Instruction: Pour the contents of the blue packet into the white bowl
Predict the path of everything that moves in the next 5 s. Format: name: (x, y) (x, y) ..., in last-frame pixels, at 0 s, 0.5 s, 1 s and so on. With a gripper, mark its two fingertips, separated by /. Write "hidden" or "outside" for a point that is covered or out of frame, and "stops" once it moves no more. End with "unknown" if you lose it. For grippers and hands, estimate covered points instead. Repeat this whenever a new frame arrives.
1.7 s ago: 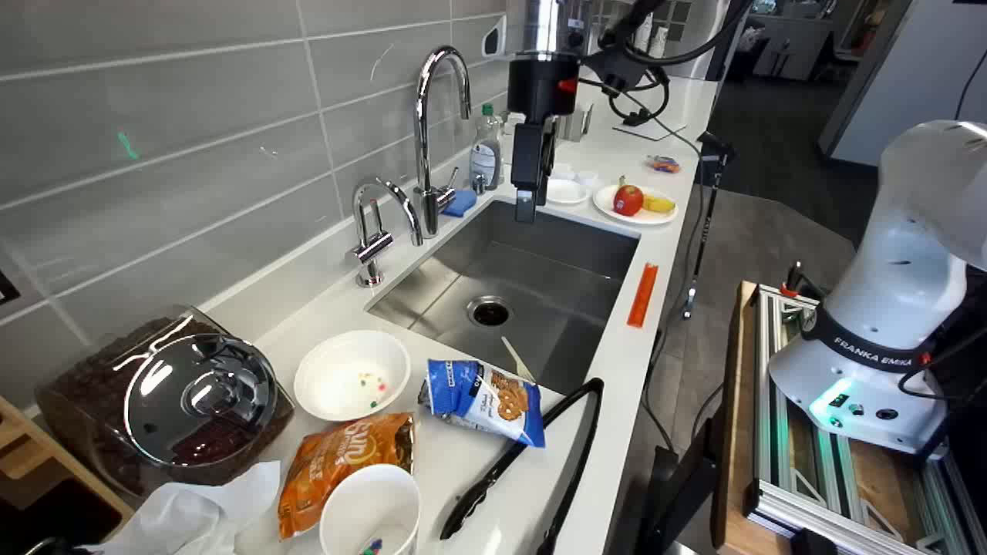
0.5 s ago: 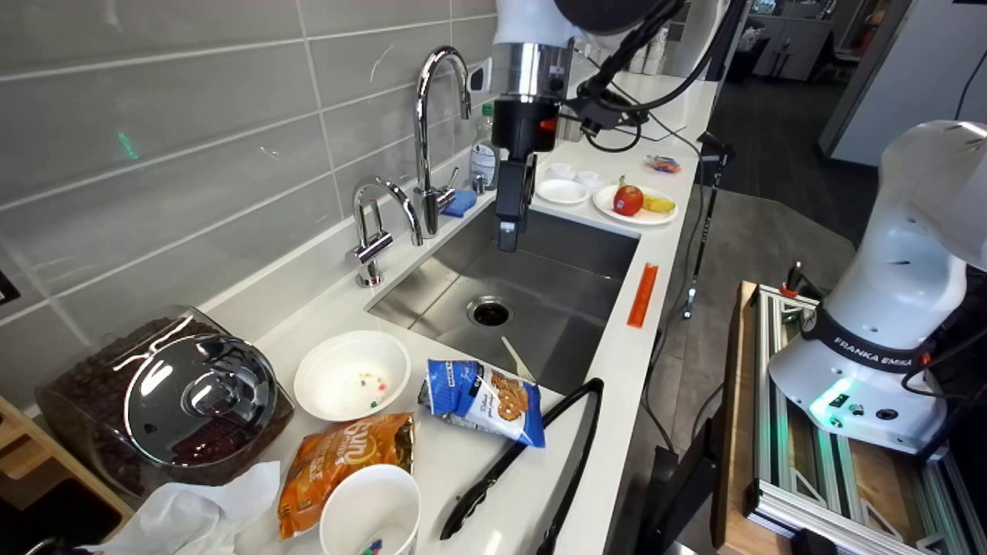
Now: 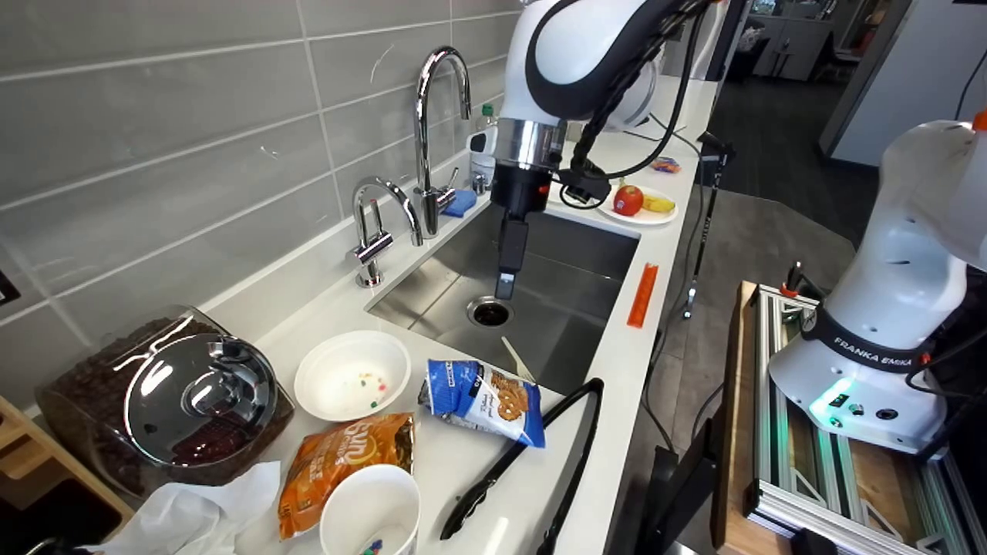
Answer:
blue snack packet: (484, 401) (484, 401) (484, 401) (482, 401) (479, 402) (477, 402) (477, 401) (478, 390) (474, 372) (470, 352) (469, 326)
gripper: (502, 279)/(504, 298) (506, 324)/(516, 343) (501, 353)/(515, 375) (495, 369)/(506, 387) (495, 380)/(498, 385) (493, 383)/(494, 383) (493, 380)/(493, 380) (497, 367)/(497, 367) (496, 350)/(497, 351) (491, 329)/(491, 330) (487, 298)/(487, 299)

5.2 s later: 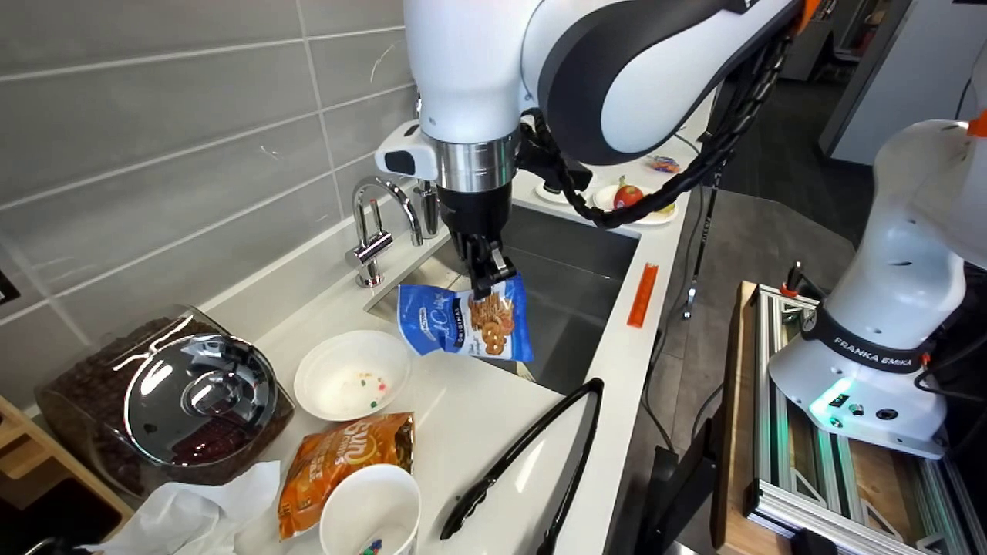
blue snack packet: (464, 321) (432, 316) (407, 310) (399, 300) (393, 290) hidden hidden (378, 288) (371, 287) (365, 284) (362, 282)
gripper: (481, 292)/(481, 293) (447, 296)/(447, 297) (415, 286)/(416, 287) (408, 262)/(408, 263) (407, 262)/(408, 262) (407, 257)/(408, 257) (411, 255)/(412, 256) (400, 269)/(401, 270) (378, 267)/(379, 267) (364, 266)/(365, 266) (358, 263)/(359, 263)

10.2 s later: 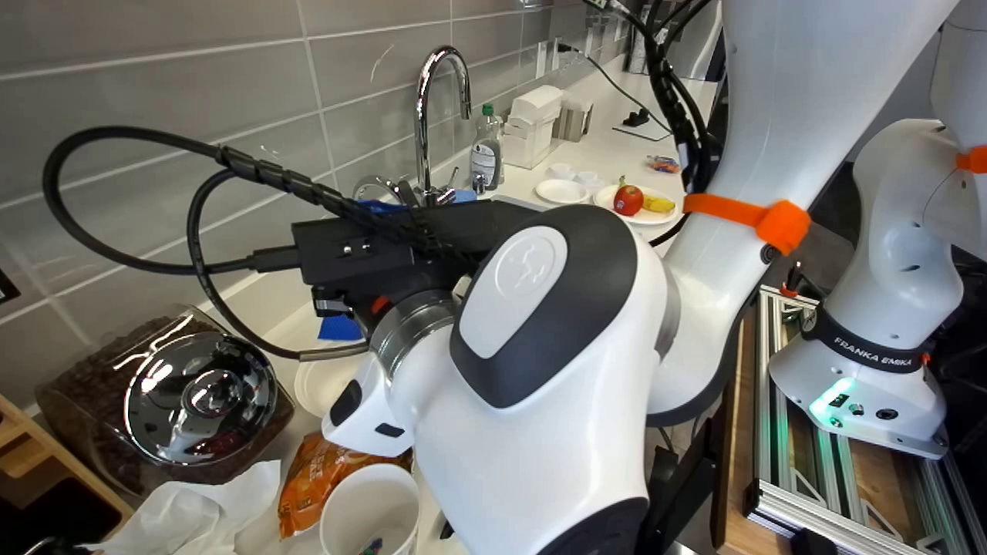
blue snack packet: (358, 267) (358, 265) (359, 263) (360, 262) (361, 262) (361, 262) (361, 262) (361, 263) (363, 263) (368, 260) (375, 257)
gripper: (355, 253)/(356, 252) (352, 254)/(353, 254) (357, 244)/(358, 244) (355, 248)/(356, 248) (355, 249)/(356, 249) (355, 247)/(356, 247) (356, 246)/(357, 246) (356, 245)/(357, 245) (355, 243)/(356, 243) (359, 240)/(360, 239) (371, 236)/(372, 236)

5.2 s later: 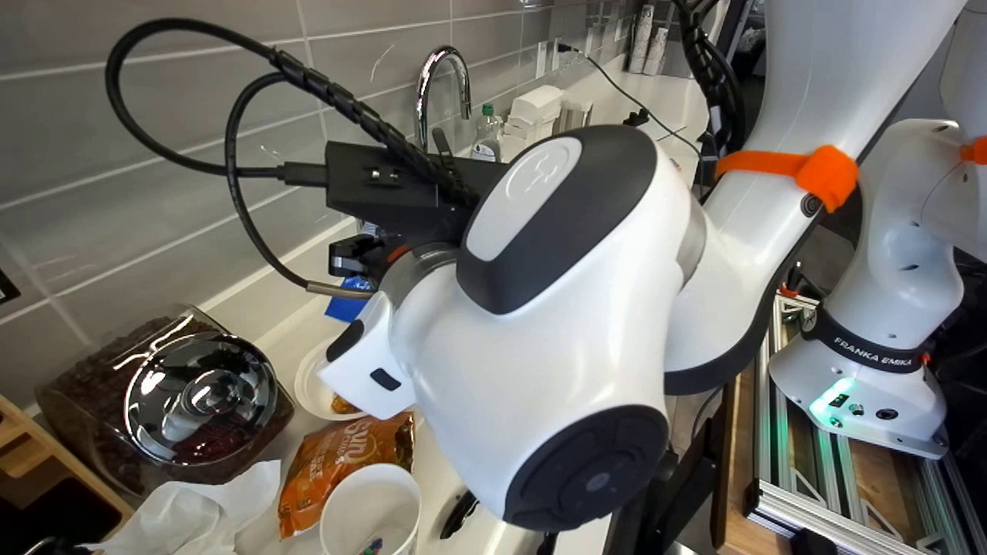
blue snack packet: (378, 256) (413, 259) (437, 305) (462, 351) (477, 374) (477, 389) (478, 399) stops
gripper: (376, 234)/(377, 234) (404, 247)/(405, 247) (441, 266)/(442, 266) (472, 319)/(473, 319) (500, 332)/(501, 332) (493, 349)/(494, 349) (491, 362)/(491, 362) (490, 363)/(491, 363) (491, 369)/(491, 369) (475, 364)/(497, 379) (456, 345)/(507, 382)

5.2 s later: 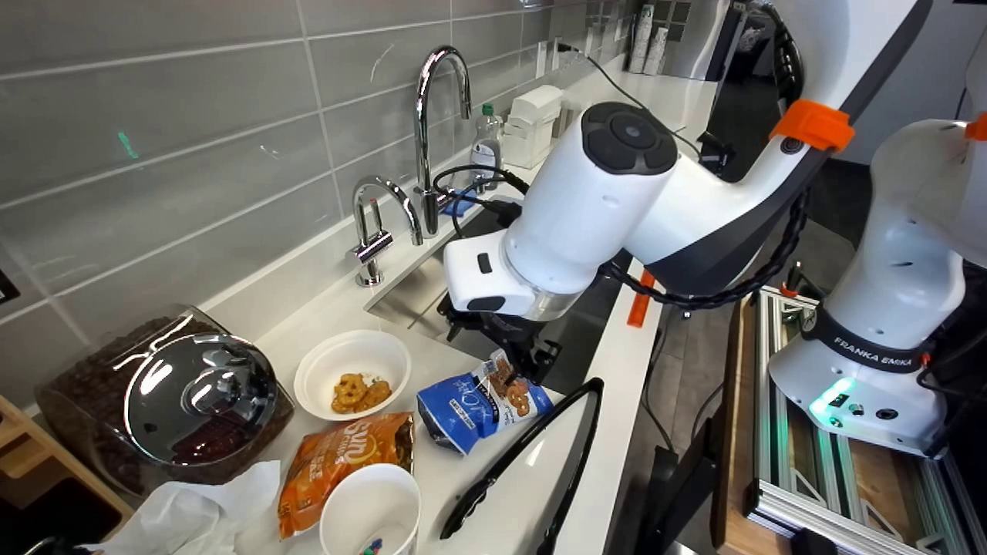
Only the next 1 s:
gripper: (452, 338)/(505, 377) (466, 314)/(516, 362) (510, 275)/(550, 338)

